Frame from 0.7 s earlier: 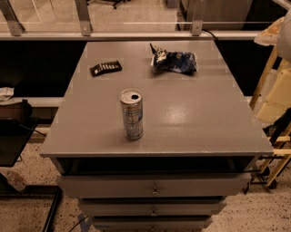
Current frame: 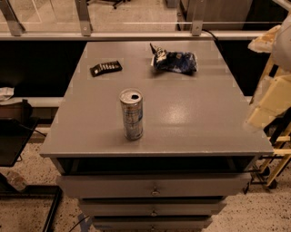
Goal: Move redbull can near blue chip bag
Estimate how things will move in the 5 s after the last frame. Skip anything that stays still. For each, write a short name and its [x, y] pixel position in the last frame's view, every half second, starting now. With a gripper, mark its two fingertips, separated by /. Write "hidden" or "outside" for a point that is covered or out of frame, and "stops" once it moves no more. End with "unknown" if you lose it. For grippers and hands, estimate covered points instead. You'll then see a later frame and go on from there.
silver and blue Red Bull can: [132, 115] [132, 115] [132, 115] [132, 115] [132, 115] [132, 115] [132, 115] [131, 115] [133, 114] [143, 106] [168, 87]
white gripper with yellow fingers: [249, 47]/[246, 128] [222, 66]/[216, 141] [196, 86]/[186, 153] [187, 89]/[175, 154] [169, 92]/[156, 152] [156, 94]/[142, 154] [144, 100]/[131, 152] [132, 109]/[122, 144] [131, 111]/[124, 135] [141, 104]/[136, 125] [166, 86]/[161, 105]

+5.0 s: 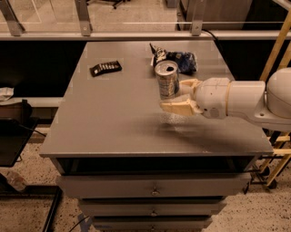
silver and blue Red Bull can: [168, 87] [170, 80] [173, 67] [176, 54] [180, 54] [182, 58] [183, 61] [185, 62] [186, 64] [185, 64] [182, 63]
white gripper with yellow fingers: [166, 86]/[161, 105] [168, 80]/[161, 98] [172, 67]/[163, 83] [177, 54]/[166, 69] [182, 54]/[169, 67] [185, 58]/[171, 70] [186, 61]/[173, 71] [187, 63]/[174, 73] [189, 65]/[175, 74] [188, 65]/[173, 75] [188, 67]/[169, 78]

